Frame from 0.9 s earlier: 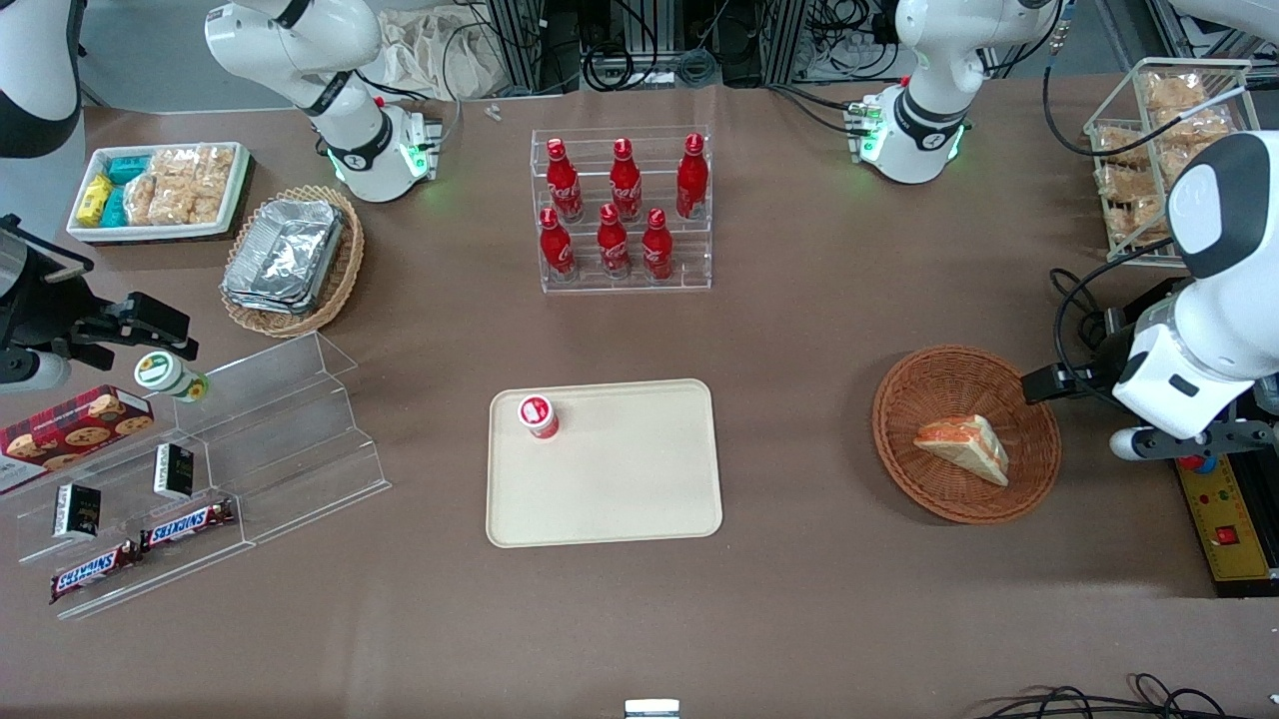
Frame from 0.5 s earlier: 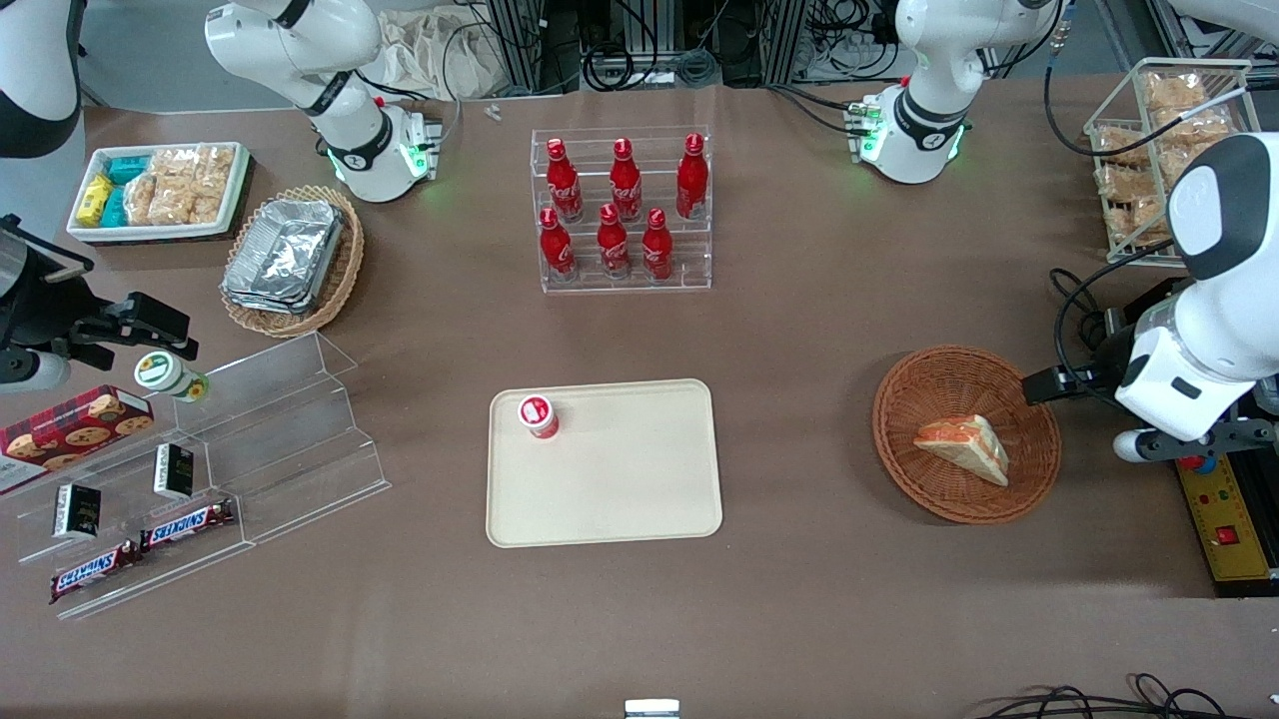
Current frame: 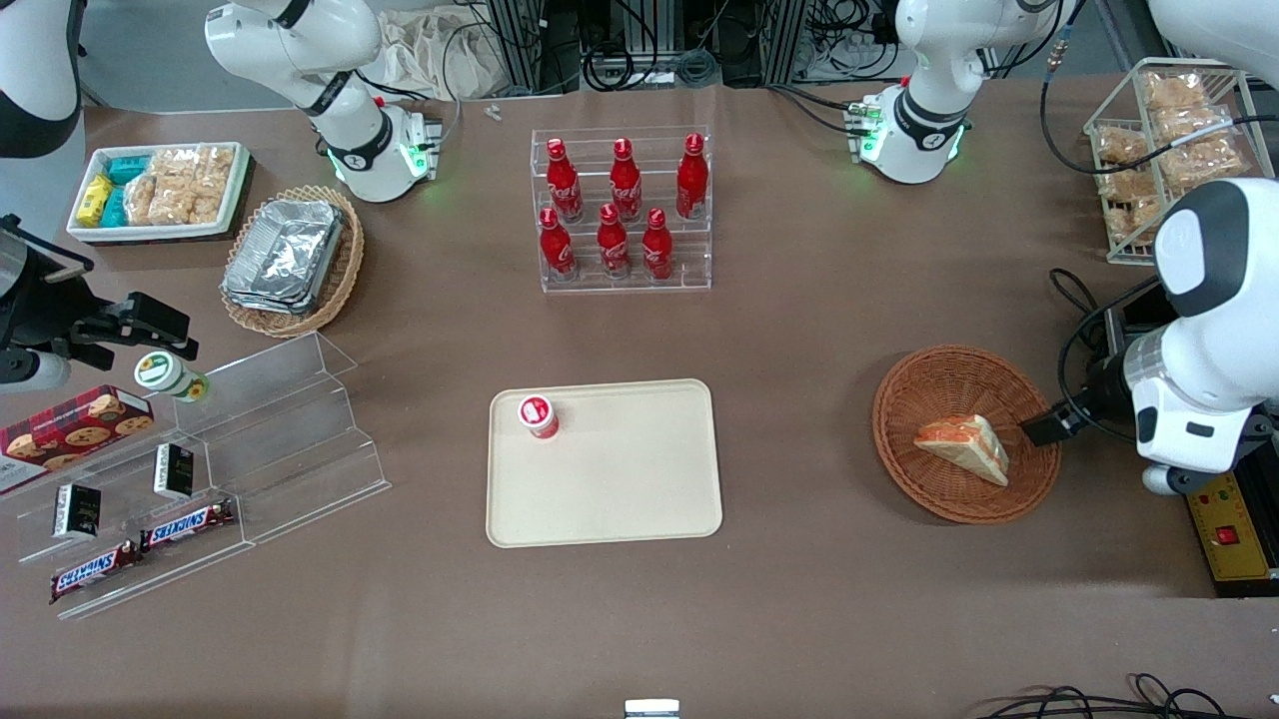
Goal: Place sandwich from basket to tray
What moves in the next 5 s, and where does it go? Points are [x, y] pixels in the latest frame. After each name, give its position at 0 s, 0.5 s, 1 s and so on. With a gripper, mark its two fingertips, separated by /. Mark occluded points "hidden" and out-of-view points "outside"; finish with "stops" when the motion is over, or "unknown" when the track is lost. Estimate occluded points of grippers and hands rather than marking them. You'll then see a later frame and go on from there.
triangular sandwich: [965, 445] [965, 445] [965, 445] [965, 445] [965, 445] [965, 445] [966, 445] [972, 441] [977, 437] [937, 420] [896, 403]
gripper: [1029, 433]/[1083, 397] [1011, 455]/[1048, 409] [998, 455]/[1028, 407] [984, 456]/[1010, 408] [978, 452]/[1004, 406] [975, 453]/[999, 408] [965, 458]/[985, 412] [966, 449]/[974, 428] [975, 443]/[981, 428] [998, 428]/[1005, 416] [983, 408]/[993, 398]

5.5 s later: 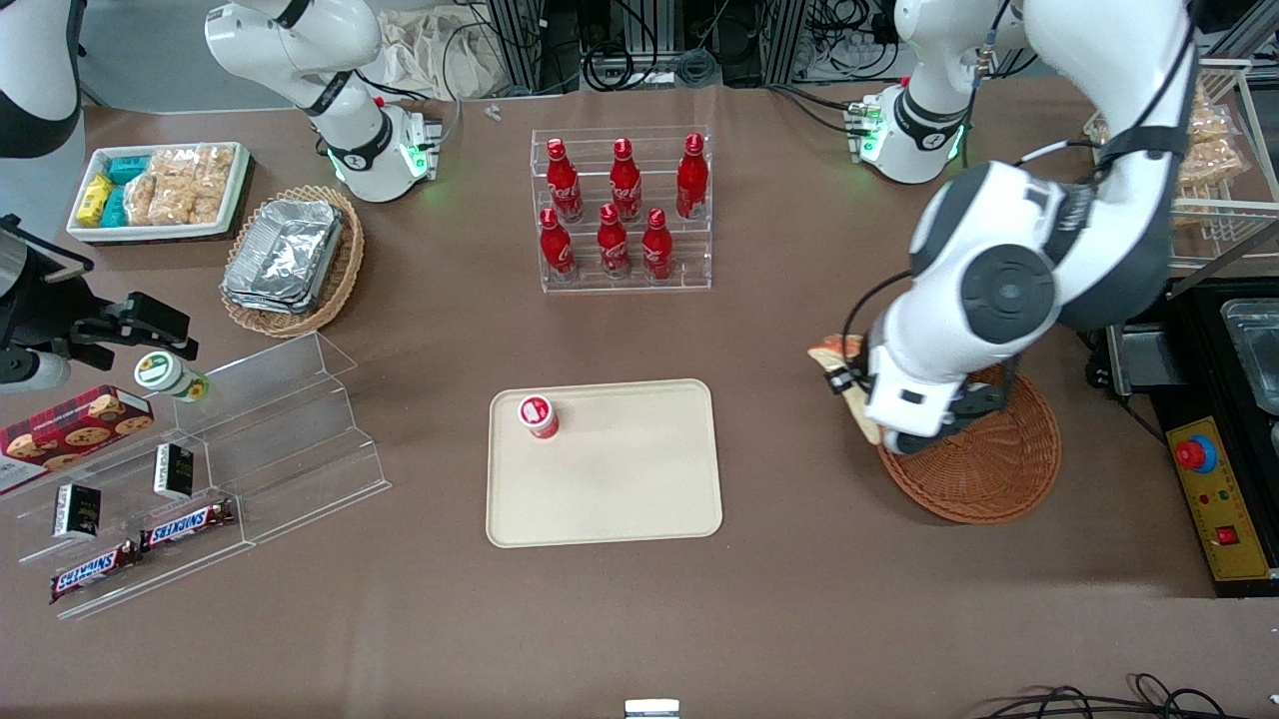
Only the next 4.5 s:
triangular sandwich: [851, 383] [788, 413] [725, 442] [701, 451] stops
gripper: [851, 380]/[864, 374] [756, 401]/[768, 397] [701, 428]/[711, 426] [689, 441]/[698, 440] [674, 444]/[710, 441] [670, 449]/[724, 444] [697, 446]/[756, 432] [843, 413]/[913, 397] [998, 384]/[1073, 375] [1065, 359]/[1142, 357]

